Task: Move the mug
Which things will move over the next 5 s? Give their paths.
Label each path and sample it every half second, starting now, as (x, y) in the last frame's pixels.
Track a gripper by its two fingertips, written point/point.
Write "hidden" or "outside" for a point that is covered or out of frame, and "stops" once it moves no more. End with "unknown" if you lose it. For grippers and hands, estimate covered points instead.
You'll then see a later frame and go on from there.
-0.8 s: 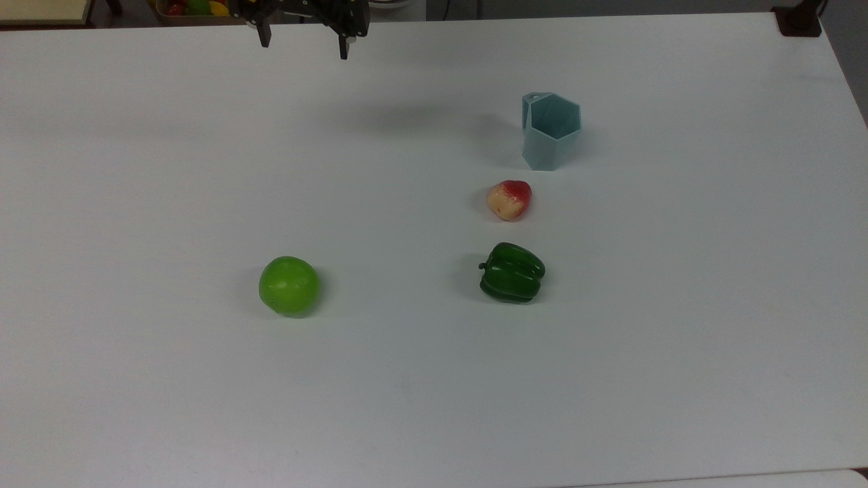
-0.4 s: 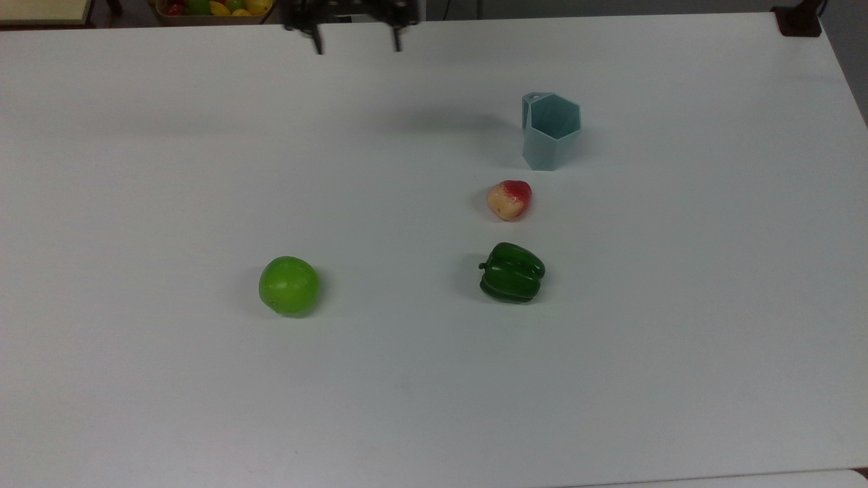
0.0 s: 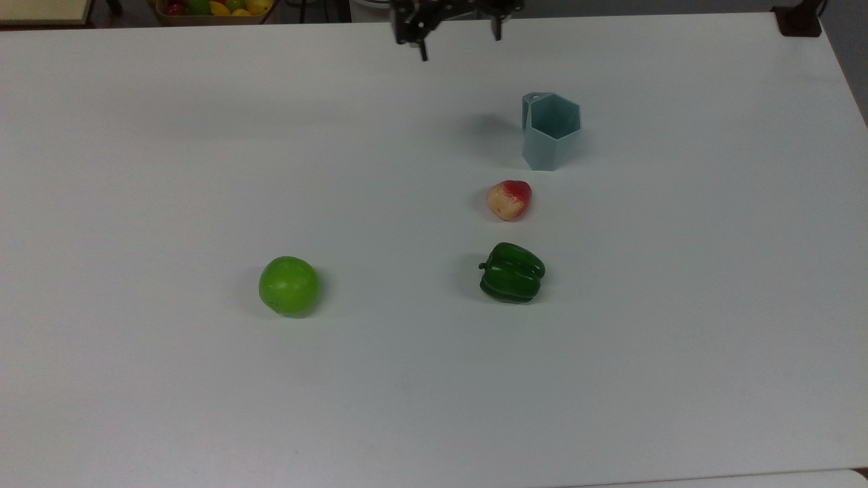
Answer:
light blue hexagonal mug: (551, 131) (551, 131) (551, 131) (551, 131) (553, 132) (557, 134) (562, 133) (450, 163) (300, 176) (198, 179) (190, 199)
black robot gripper: (425, 61)/(498, 39) (491, 77)/(550, 49) (505, 95)/(552, 72) (519, 113)/(552, 95) (531, 116)/(542, 108) (533, 115)/(544, 108) (538, 113)/(548, 107) (434, 133)/(451, 130) (298, 140)/(317, 141) (205, 145)/(221, 149) (199, 169)/(214, 174)

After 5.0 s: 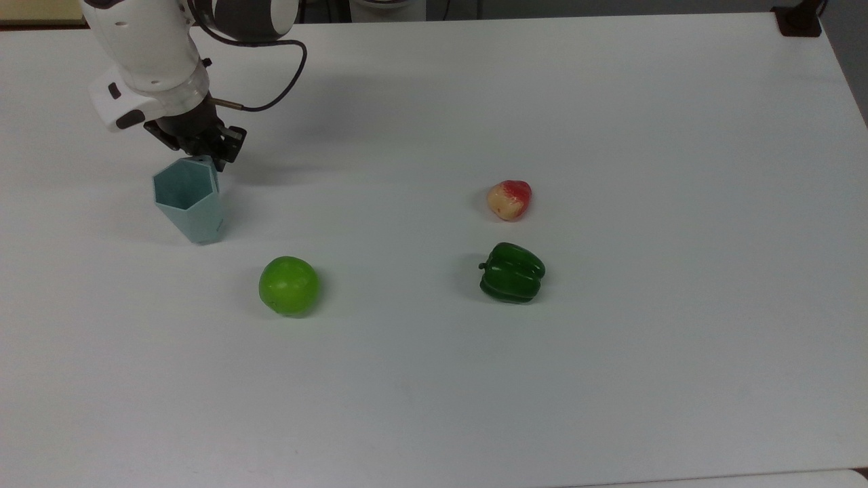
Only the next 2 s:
black robot gripper: (199, 169)/(214, 174) (182, 164)/(222, 174) (170, 152)/(234, 168) (217, 70)/(289, 85) (278, 19)/(357, 31)

